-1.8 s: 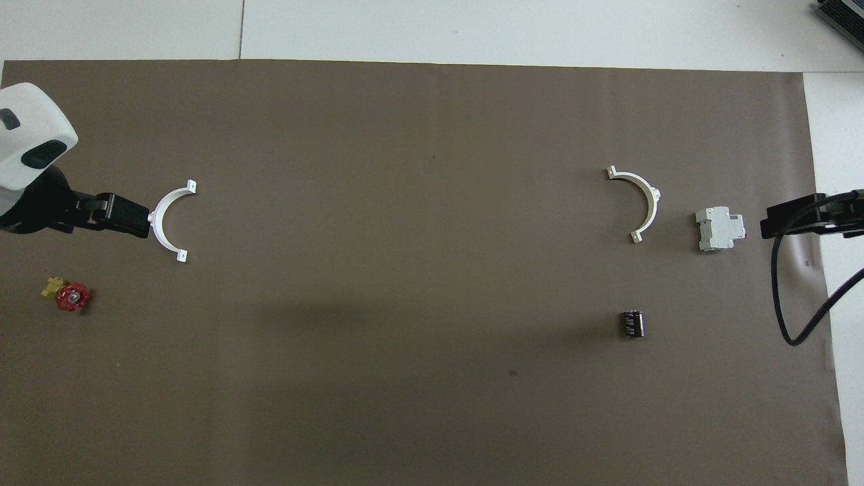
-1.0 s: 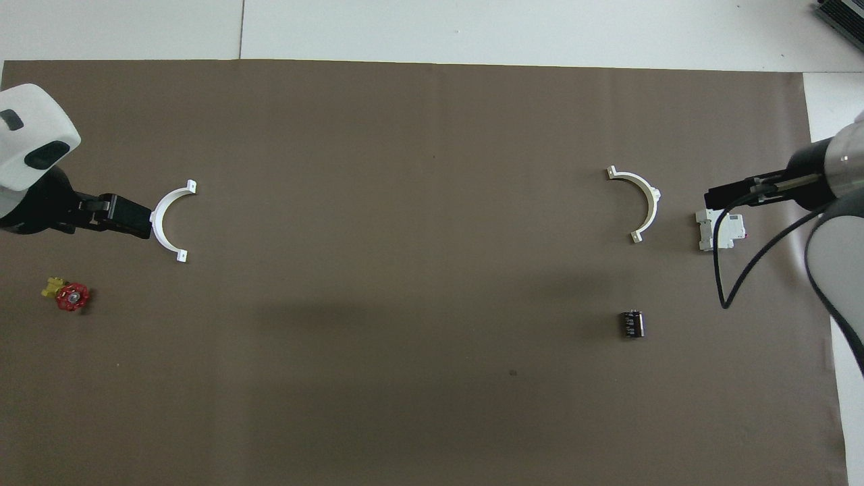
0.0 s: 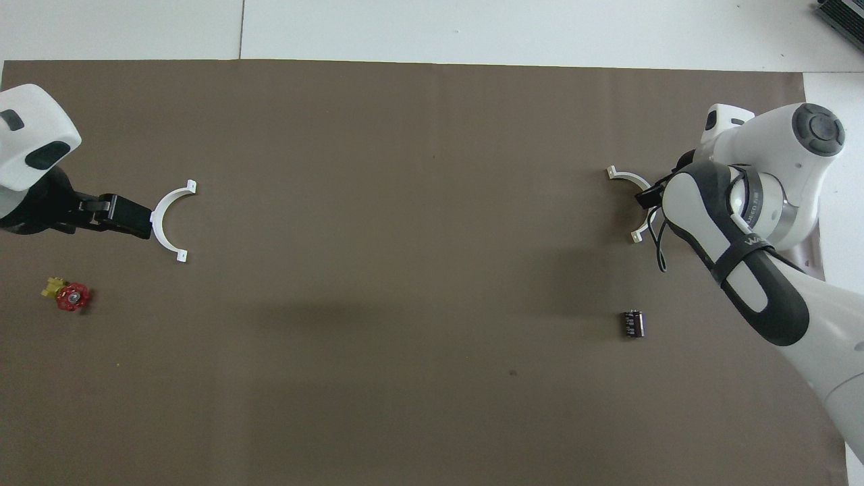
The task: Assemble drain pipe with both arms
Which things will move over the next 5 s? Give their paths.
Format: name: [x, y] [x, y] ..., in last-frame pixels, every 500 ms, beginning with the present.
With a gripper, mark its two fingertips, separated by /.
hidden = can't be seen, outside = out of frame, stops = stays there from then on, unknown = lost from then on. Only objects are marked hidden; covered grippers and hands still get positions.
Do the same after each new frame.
white half-ring pipe clamp: [637, 204] [638, 203] [637, 200] [565, 200] [488, 220] [437, 236] [437, 241] stops
robot's right gripper: [672, 171]/[639, 194] [655, 180]/[645, 187] [648, 181]/[640, 185] [555, 195]/[546, 198] [477, 219]/[468, 221] [466, 229]/[457, 232] [459, 229]/[451, 233] [456, 231]/[447, 235] [457, 231]/[445, 236] [481, 218]/[433, 231] [633, 179]/[573, 175]

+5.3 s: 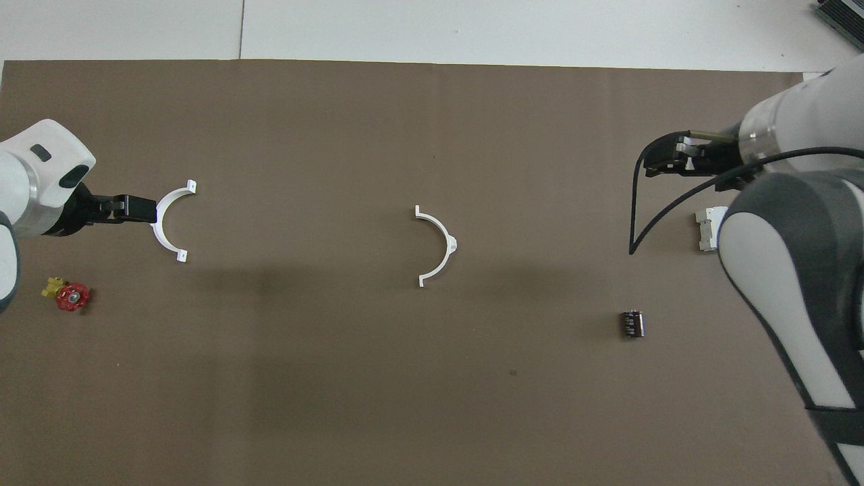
white half-ring pipe clamp: [171, 220] [171, 220] [171, 220] [171, 220] [171, 220] [172, 220] [174, 219] [194, 216] [231, 205] [292, 212] [336, 235]
robot's left gripper: [145, 212]/[85, 215] [150, 220]/[95, 226] [168, 214]/[120, 228] [176, 221]/[130, 238] [177, 223]/[131, 239] [175, 223]/[134, 238] [165, 229]/[155, 233] [163, 230]/[160, 231] [217, 215]/[213, 216] [281, 222]/[277, 223] [327, 246]/[324, 248]
robot's right gripper: [725, 182]/[660, 169] [845, 221]/[766, 213] [829, 228]/[751, 224] [848, 241]/[769, 237] [847, 237]/[768, 233] stops

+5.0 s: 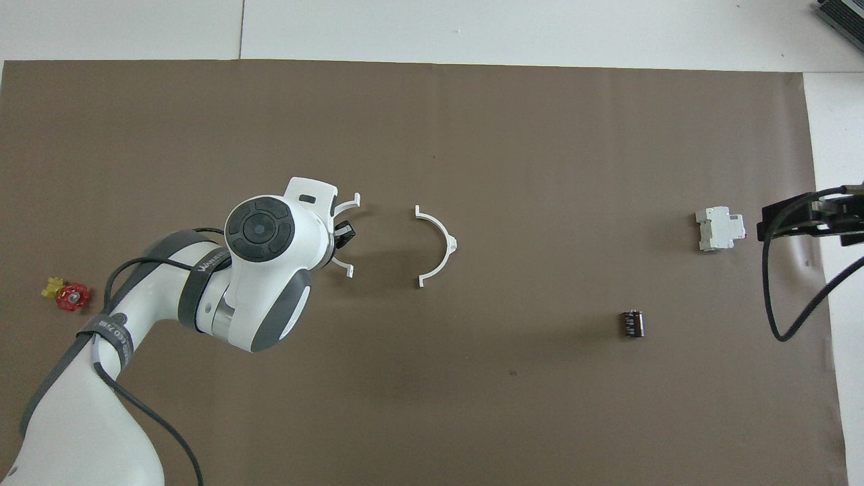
white half-ring pipe clamp: [336, 235] [348, 239] [367, 249] [380, 238] [388, 239] [393, 242] [395, 244] stops
robot's left gripper: [327, 246]/[324, 248] [341, 250]/[338, 252] [363, 262]/[360, 264] [378, 250]/[375, 252] [384, 250]/[381, 253] [389, 255]/[386, 257] [389, 258]/[386, 260] [392, 260]/[389, 262] [392, 260]/[389, 262] [395, 257]/[386, 265] [408, 246]/[372, 275]

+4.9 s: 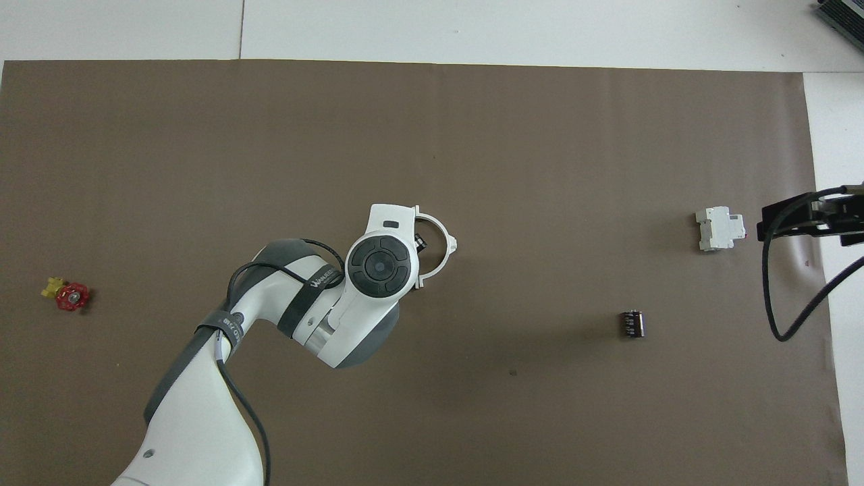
robot's left gripper: [406, 248]/[374, 273] [407, 245]/[371, 275] [399, 236]/[360, 265] [343, 216]/[295, 243] [252, 211]/[191, 228] [126, 221]/[51, 228] [91, 255]/[10, 259] [61, 256]/outside [75, 260]/outside [97, 258]/[17, 251] [88, 256]/[8, 251]

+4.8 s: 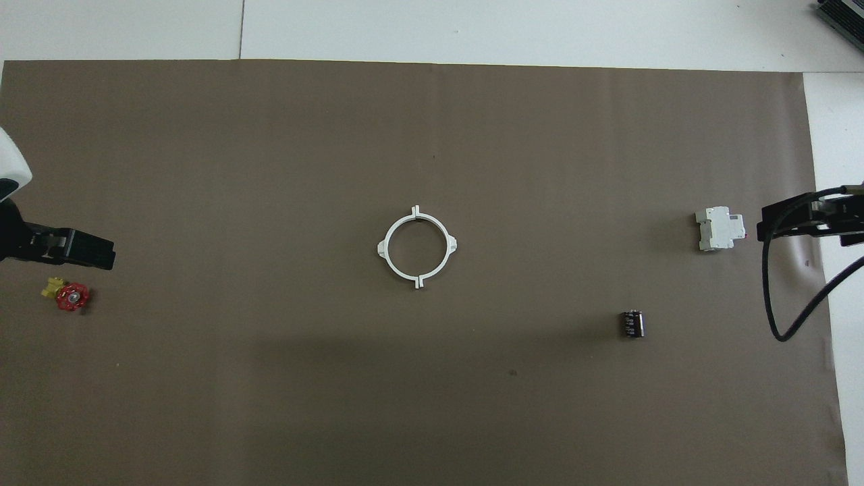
robot's left gripper: [98, 257]/[18, 250] [92, 255]/[12, 249] [72, 241]/outside [101, 220]/[24, 215] [105, 212]/[29, 208] [105, 212]/[29, 208] [112, 213]/[36, 207] [122, 214]/[46, 207] stops

